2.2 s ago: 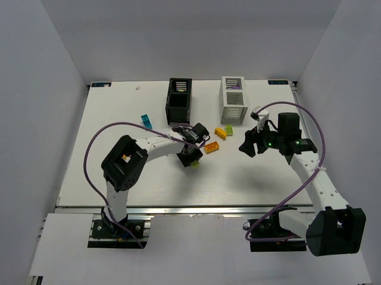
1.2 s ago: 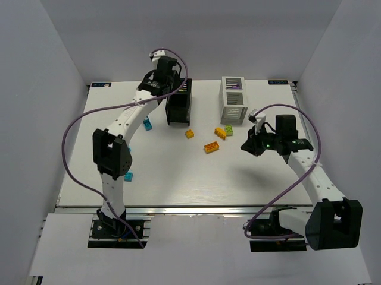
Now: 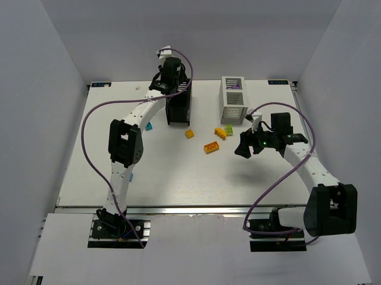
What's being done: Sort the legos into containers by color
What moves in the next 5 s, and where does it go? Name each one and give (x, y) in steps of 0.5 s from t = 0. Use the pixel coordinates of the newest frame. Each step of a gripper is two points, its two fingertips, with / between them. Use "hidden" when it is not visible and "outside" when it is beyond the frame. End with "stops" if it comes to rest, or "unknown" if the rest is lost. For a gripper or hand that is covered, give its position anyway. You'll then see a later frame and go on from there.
lime green lego brick: (229, 130) (229, 130) (229, 130) hidden hidden hidden hidden hidden (202, 91) (188, 82) (178, 80)
robot's left gripper: (173, 76)/(181, 73) (172, 77)/(173, 77) (148, 124)/(155, 121) (143, 149)/(152, 144) (142, 150)/(151, 144) (142, 151)/(150, 145) (141, 151)/(150, 145) (141, 151)/(149, 145) (142, 150)/(150, 143) (141, 150)/(149, 143) (139, 152)/(147, 145)
robot's right gripper: (235, 152)/(244, 144) (235, 141)/(248, 135) (230, 129)/(238, 127) (225, 130)/(237, 127) (224, 127)/(236, 125) (224, 129)/(234, 126) (226, 128)/(232, 127) (222, 123)/(227, 120) (199, 91)/(203, 86) (181, 83)/(185, 79) (176, 81)/(180, 77)

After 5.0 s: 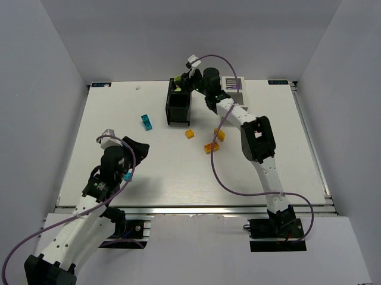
lime green lego brick: (178, 80) (180, 86) (182, 90) stops
rounded teal lego piece: hidden hidden hidden (123, 148) (123, 148) (123, 149) (124, 150) (124, 151) (124, 152) (126, 150) (138, 139)
round orange patterned lego piece: hidden hidden hidden (119, 155) (119, 155) (119, 155) (119, 155) (118, 155) (119, 156) (120, 154) (135, 146)
robot's left gripper: (139, 152)/(148, 145) (138, 153)/(147, 145) (134, 148)/(136, 146) (115, 154)/(132, 146) (111, 145)/(129, 147) (116, 145)/(132, 150) (119, 144)/(133, 149) (118, 145)/(133, 150) (117, 149)/(132, 153) (119, 149)/(131, 151) (130, 137)/(142, 136)
robot's right gripper: (176, 81)/(180, 77) (173, 81)/(184, 72) (194, 94)/(195, 89) (208, 148)/(212, 131) (210, 147)/(214, 130) (211, 146)/(216, 130) (212, 145)/(218, 129) (212, 145)/(218, 129) (212, 145)/(218, 129) (213, 144)/(219, 128) (212, 147)/(217, 134)

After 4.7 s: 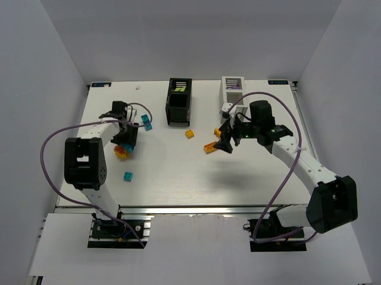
rounded teal lego piece: (127, 147) (147, 133) (160, 122) (161, 123) (161, 124) (162, 125) (163, 127) (166, 128) (170, 130) (179, 140) (182, 146)
round orange patterned lego piece: (121, 153) (145, 141) (163, 128) (165, 129) (165, 131) (166, 132) (172, 133) (189, 134) (205, 136) (220, 126) (237, 109)
robot's left gripper: (121, 144)/(133, 146) (140, 133)/(150, 129) (157, 122)/(161, 113) (162, 125)/(165, 115) (161, 127)/(163, 117) (161, 127)/(161, 116) (163, 130)/(163, 120) (158, 126)/(157, 116) (159, 130)/(164, 121) (174, 141)/(183, 136) (176, 146)/(187, 142)
robot's right gripper: (213, 145)/(219, 130) (207, 150)/(213, 139) (175, 148)/(187, 139) (165, 137)/(178, 127) (161, 134)/(172, 125) (163, 131)/(168, 127) (166, 136)/(171, 131) (175, 143)/(180, 137) (198, 140)/(202, 134) (218, 128)/(222, 122) (235, 111)/(240, 106)

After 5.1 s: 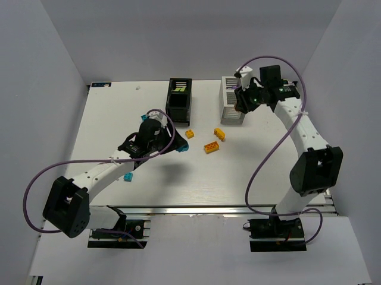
rounded teal lego piece: (182, 147) (181, 147) (181, 146) (183, 140) (184, 138) (193, 130) (197, 122) hidden hidden (213, 110) hidden
round orange patterned lego piece: (239, 107) (241, 96) (238, 100) (234, 110) (234, 110) hidden hidden hidden hidden hidden (234, 110)
robot's left gripper: (176, 146)/(186, 142) (175, 146)/(185, 143) (174, 145)/(185, 141) (176, 139)/(186, 135) (178, 137)/(188, 133) (188, 128)/(197, 123) (193, 122)/(200, 114) (196, 121)/(201, 113) (197, 121)/(202, 113) (179, 118)/(188, 105) (158, 120)/(173, 111)
robot's right gripper: (236, 109)/(242, 104) (239, 97)/(244, 94) (235, 100)/(240, 97) (231, 101)/(244, 94) (231, 93)/(239, 83) (212, 140)/(219, 129) (195, 131)/(209, 123) (193, 122)/(204, 116) (194, 121)/(200, 117) (208, 117)/(213, 113) (231, 84)/(236, 79)

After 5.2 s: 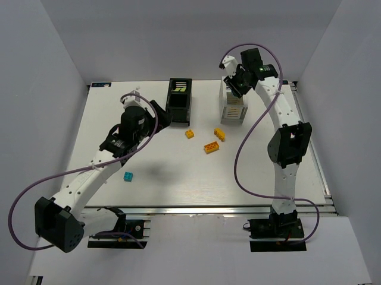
rounded teal lego piece: hidden hidden hidden hidden (231, 91) (200, 96) (179, 97) (179, 93) (178, 94) stops
robot's left gripper: (155, 124)/(171, 115) (151, 139)/(167, 131) (146, 143)/(162, 135) (145, 143)/(162, 134) (146, 143)/(162, 135) (142, 148)/(157, 139) (133, 153)/(148, 143) (132, 158)/(147, 148) (131, 160)/(146, 149) stops
robot's right gripper: (235, 94)/(240, 89) (244, 99)/(249, 94) (243, 99)/(248, 94) (241, 100)/(246, 95) (233, 95)/(238, 90) (194, 99)/(197, 94) (179, 99)/(183, 94) (179, 96)/(183, 91) (178, 96)/(183, 91) (177, 97)/(181, 93) (175, 101)/(182, 93)

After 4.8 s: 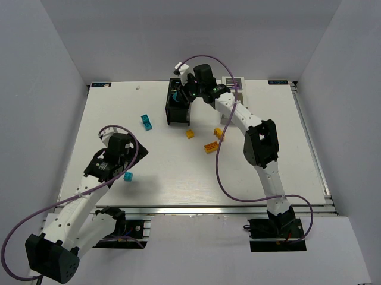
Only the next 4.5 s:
rounded teal lego piece: (177, 97) hidden (177, 112) stops
small square teal lego brick: (128, 176) (128, 176) (128, 176) (128, 176) (128, 176) (132, 175) (140, 171) (154, 133) (173, 110) (179, 101)
robot's left gripper: (130, 161)/(145, 150) (129, 164)/(144, 152) (132, 162)/(137, 159) (122, 171)/(139, 164) (121, 178)/(137, 172) (129, 178)/(139, 174) (137, 174)/(144, 170) (154, 137)/(159, 133) (175, 109)/(181, 105) (178, 104)/(183, 100)
robot's right gripper: (177, 99)/(181, 94) (173, 103)/(183, 91) (203, 101)/(204, 99) (213, 157)/(215, 141) (216, 153)/(219, 138) (216, 152)/(220, 137) (217, 152)/(220, 137) (220, 142)/(220, 142) (222, 141)/(222, 141) (224, 143)/(224, 143)

